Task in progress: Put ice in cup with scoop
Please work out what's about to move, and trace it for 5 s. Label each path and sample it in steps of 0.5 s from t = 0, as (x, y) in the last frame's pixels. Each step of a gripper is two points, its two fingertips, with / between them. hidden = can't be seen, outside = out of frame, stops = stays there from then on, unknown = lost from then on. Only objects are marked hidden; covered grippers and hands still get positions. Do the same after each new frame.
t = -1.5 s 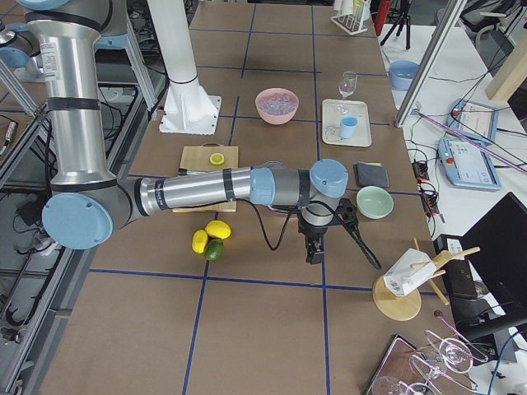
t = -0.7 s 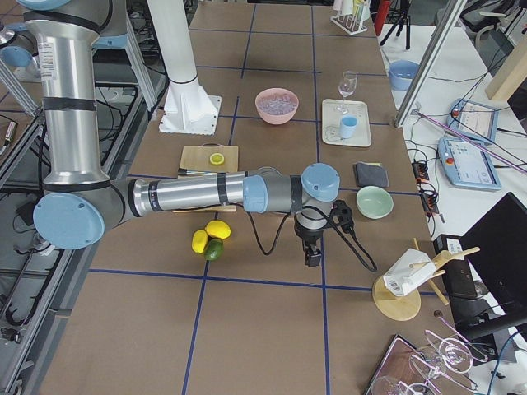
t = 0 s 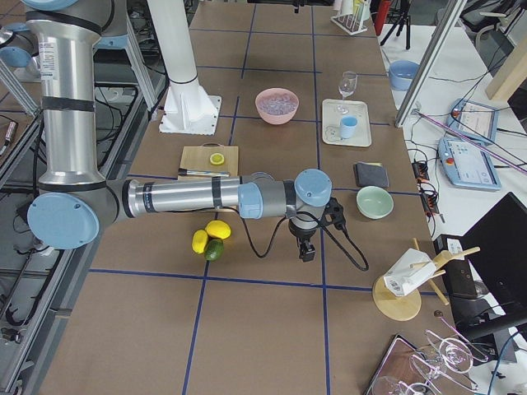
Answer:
metal scoop: hidden hidden hidden (280, 202) (280, 202) (280, 201) (280, 200) (281, 199) (279, 171) (276, 139) (272, 117)
robot's left gripper: (301, 8)/(296, 14) (297, 49)/(285, 51) (288, 79)/(273, 78) (290, 85)/(274, 85) (293, 89)/(276, 89) stops
robot's right gripper: (293, 230)/(302, 256) (286, 213)/(293, 239) (281, 194)/(287, 218) (278, 179)/(281, 203) (266, 174)/(267, 195) (255, 184)/(253, 203) (252, 188)/(251, 206) (253, 197)/(253, 203) (255, 181)/(256, 185) (249, 145)/(250, 149) (250, 114)/(252, 118)

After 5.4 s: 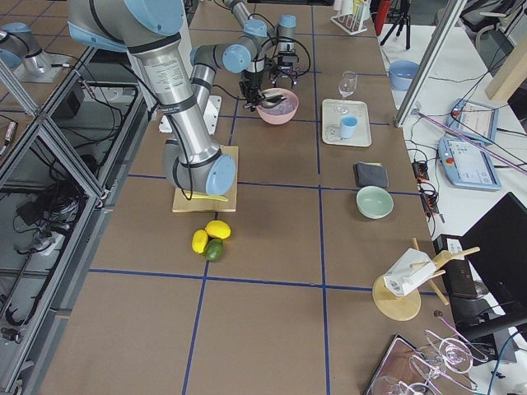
robot's right gripper: (250, 108)/(253, 110) (256, 106)/(260, 108) (265, 95)/(269, 95) (267, 96)/(272, 97) (266, 98)/(271, 98) (265, 103)/(270, 104) (265, 111)/(269, 112) (263, 118)/(268, 120) stops

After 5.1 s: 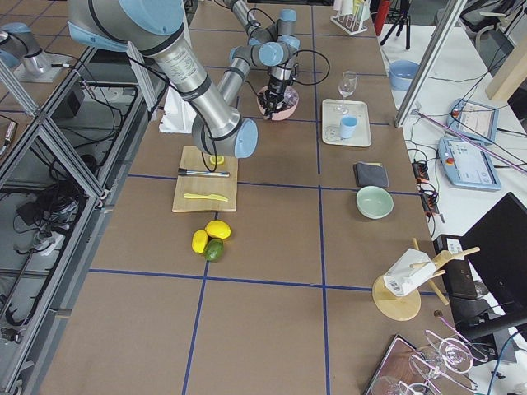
metal scoop: (278, 105) (278, 105) (278, 104) (278, 104) (281, 101) (285, 98) (309, 106) (333, 114) (338, 116) stops
robot's right gripper: (265, 118)/(269, 120) (263, 119)/(267, 120) (264, 115)/(268, 117) (263, 114)/(267, 117) (263, 113)/(266, 116) (271, 110)/(275, 113) (298, 113)/(301, 116) (317, 121)/(320, 124) (321, 123)/(324, 126) (322, 123)/(327, 126) (326, 119)/(330, 122)

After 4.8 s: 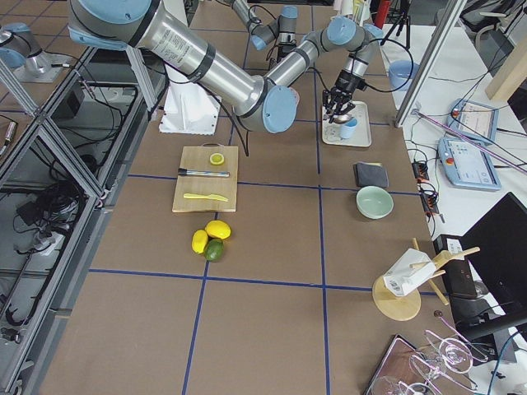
metal scoop: (341, 118) (339, 118) (337, 118) (334, 118) (320, 140) (305, 162) (301, 183) (298, 196) (294, 202) (290, 208) (288, 210)
robot's left gripper: (291, 83)/(275, 81) (291, 83)/(274, 81) (291, 83)/(274, 82) (291, 83)/(274, 81) (291, 82)/(275, 81) (292, 81)/(276, 80) (298, 75)/(282, 75) (308, 58)/(295, 63) (310, 35)/(299, 43) (304, 15)/(296, 24) (300, 2)/(295, 9)
robot's right gripper: (324, 121)/(329, 123) (329, 116)/(333, 118) (330, 116)/(336, 118) (321, 121)/(326, 123) (296, 143)/(299, 146) (275, 168)/(277, 172) (270, 186)/(271, 190) (268, 197)/(268, 202) (262, 204)/(262, 209) (260, 207)/(260, 212) (262, 198)/(262, 214)

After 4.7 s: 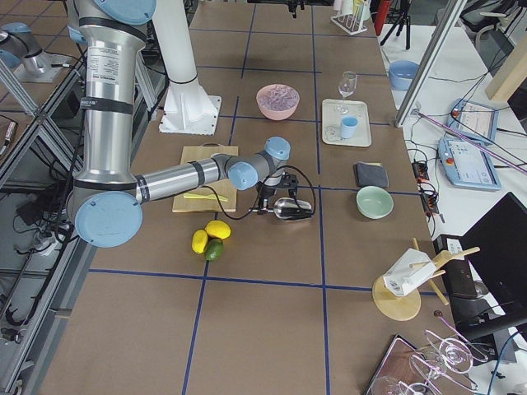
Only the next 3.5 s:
robot's left gripper: (301, 11)/(294, 18) outside/(296, 7) outside/(295, 3) outside outside outside outside outside
robot's right gripper: (260, 207)/(260, 213) (266, 193)/(266, 212) (285, 193)/(285, 215) (292, 215)/(296, 241) (287, 236)/(293, 265) (286, 234)/(294, 262) (285, 232)/(294, 259) (284, 231)/(293, 257)

